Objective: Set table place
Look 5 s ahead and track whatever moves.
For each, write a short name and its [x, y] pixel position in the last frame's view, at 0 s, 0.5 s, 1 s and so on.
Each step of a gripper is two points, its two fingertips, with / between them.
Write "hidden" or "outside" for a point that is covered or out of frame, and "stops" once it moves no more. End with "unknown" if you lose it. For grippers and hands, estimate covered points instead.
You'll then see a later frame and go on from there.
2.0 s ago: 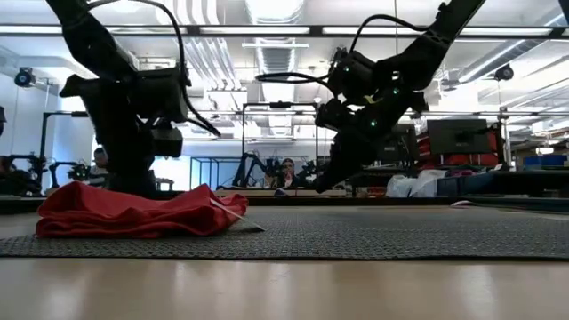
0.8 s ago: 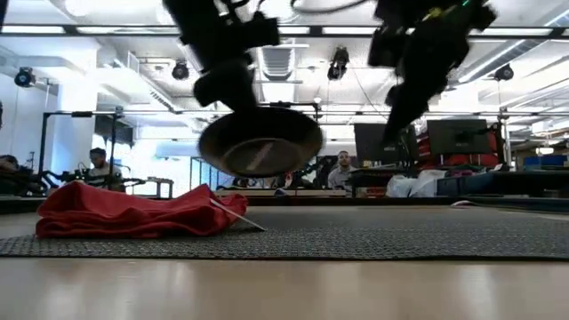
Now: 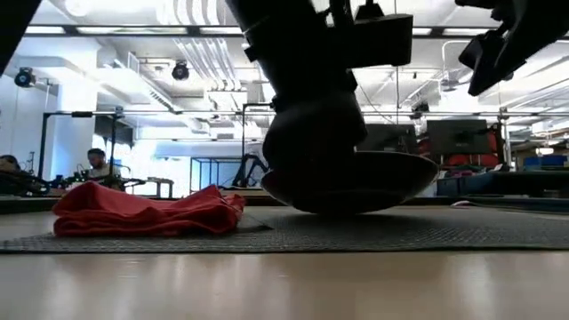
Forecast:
black plate: [350, 182] [352, 209] [352, 209] [324, 209] [296, 209] [291, 208] stops
red cloth napkin: [148, 212] [126, 213] [126, 213] [111, 212] [96, 211] [92, 211] stops
gray woven placemat: [311, 228] [302, 233] [302, 233] [294, 232] [286, 232] [283, 231] stops
left gripper: [342, 192]/[348, 184] [355, 203]/[360, 198] [204, 137]/[216, 132] [149, 173]/[164, 168] [94, 210]/[112, 205] [121, 178]/[132, 175] [147, 147]/[154, 144] [149, 150]/[156, 146] [146, 155]/[153, 151] [171, 131]/[177, 128] [184, 126]/[190, 122]
right gripper: [469, 93]/[474, 96] [462, 103]/[469, 107] [463, 147]/[485, 148] [445, 184]/[466, 187] [428, 221]/[447, 227] [407, 197]/[423, 200] [381, 164]/[392, 166] [376, 159]/[397, 163] [382, 162]/[408, 165] [364, 150]/[389, 155] [360, 120]/[380, 126]

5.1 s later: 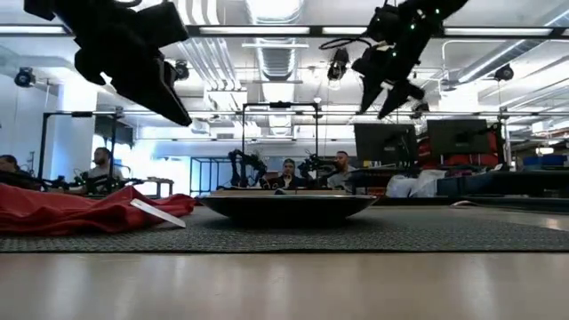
blue patterned cup: hidden hidden hidden hidden hidden hidden hidden hidden hidden [399, 111] [375, 145]
right gripper: [360, 113]/[379, 119] [382, 145]/[398, 149] [390, 141]/[405, 146] [382, 107]/[397, 115] outside outside outside outside outside [403, 83]/[410, 83] [382, 118]/[389, 118]

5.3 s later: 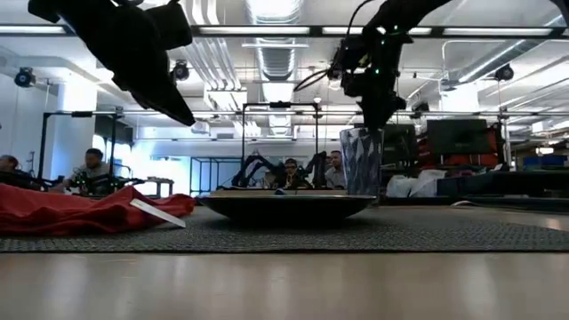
iridescent spoon: [477, 205] [477, 205] [477, 205] [477, 205] [477, 205] [477, 205] [477, 205] [471, 205] [466, 182] [462, 159] [457, 136]
right gripper: [370, 140]/[376, 140] [407, 125]/[418, 127] [452, 164]/[469, 164] [459, 180]/[477, 179] [462, 191]/[480, 189] [461, 199]/[478, 197] [458, 205]/[474, 204] [458, 209]/[464, 209] [452, 185]/[458, 185] [446, 160]/[452, 161] [440, 136]/[446, 137]

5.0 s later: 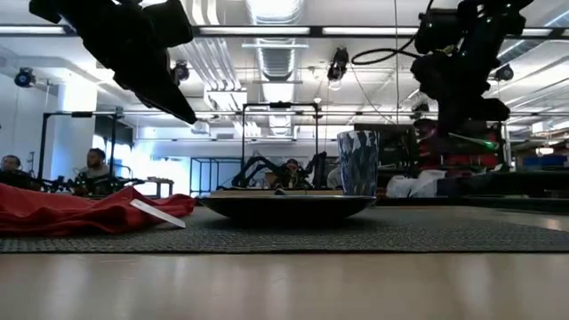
iridescent spoon: [457, 136] [415, 163] [437, 200] [442, 209] [445, 213] [446, 213] [446, 213] [446, 213] [442, 213] stops
left gripper: [191, 124]/[197, 120] [196, 119]/[201, 114] [197, 118]/[203, 113] [197, 118]/[203, 113] [197, 118]/[203, 113] [197, 118]/[203, 113] [197, 118]/[203, 113] [197, 118]/[203, 113] [197, 118]/[203, 113] [178, 132]/[184, 129] [167, 164]/[174, 160]
right gripper: [440, 136]/[446, 137] [401, 159]/[407, 163] [423, 199]/[429, 202] [425, 211]/[433, 216] [422, 205]/[438, 214] [438, 206]/[452, 214] [459, 210]/[469, 214] [474, 212]/[481, 215] [466, 213]/[473, 216] stops

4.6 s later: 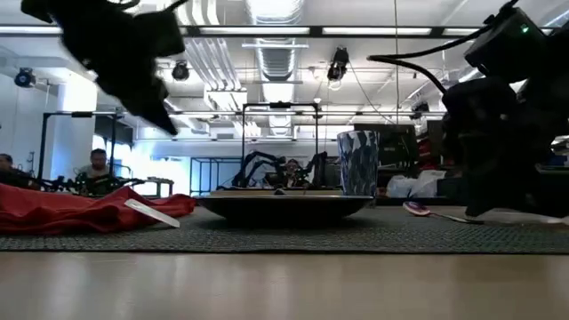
iridescent spoon: [441, 213] [438, 213] [436, 213] [433, 213] [435, 213] [445, 213] [454, 213] [458, 213] [455, 213] [447, 214] [442, 214]
left gripper: [173, 136]/[179, 132] [166, 170]/[172, 167] [158, 205]/[166, 202] [156, 219]/[165, 216] stops
right gripper: [465, 214]/[471, 217] [462, 214]/[468, 217] [458, 213]/[465, 216] [449, 205]/[457, 208] [442, 198]/[449, 200] [441, 199]/[448, 201] [440, 200]/[447, 202] [465, 200]/[472, 201] [479, 205]/[486, 207] [453, 210]/[460, 212] [438, 206]/[444, 208]

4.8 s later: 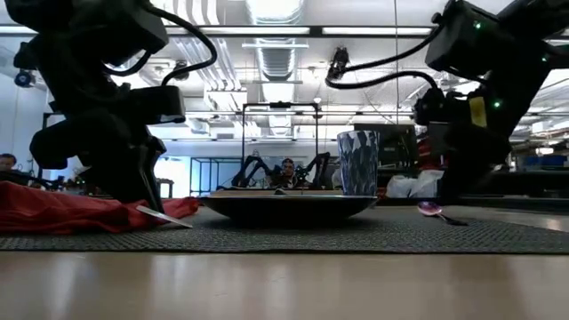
red cloth napkin: [92, 212] [92, 212] [92, 212] [92, 212] [92, 212] [92, 212] [92, 212] [92, 212] [93, 212] [95, 212] [107, 209]
thin metal chopsticks: [528, 211] [528, 211] [528, 211] [528, 211] [528, 211] [528, 211] [529, 211] [532, 213] [537, 216] [544, 220] [537, 220]
left gripper: [157, 219]/[166, 216] [157, 219]/[166, 216] [157, 219]/[166, 216] [157, 219]/[166, 216] [157, 219]/[166, 216] [157, 219]/[166, 216] [157, 208]/[166, 205] [188, 178]/[195, 175] [212, 189]/[222, 184] [218, 232]/[234, 226] [214, 228]/[226, 223]
right gripper: [437, 204]/[444, 205] [438, 209]/[445, 211] [439, 214]/[447, 217] [439, 219]/[449, 222] [484, 177]/[493, 178] [522, 185]/[533, 186] [538, 209]/[549, 209] [540, 214]/[548, 214] [550, 216]/[555, 216] [567, 217]/[567, 218] [532, 196]/[542, 197]

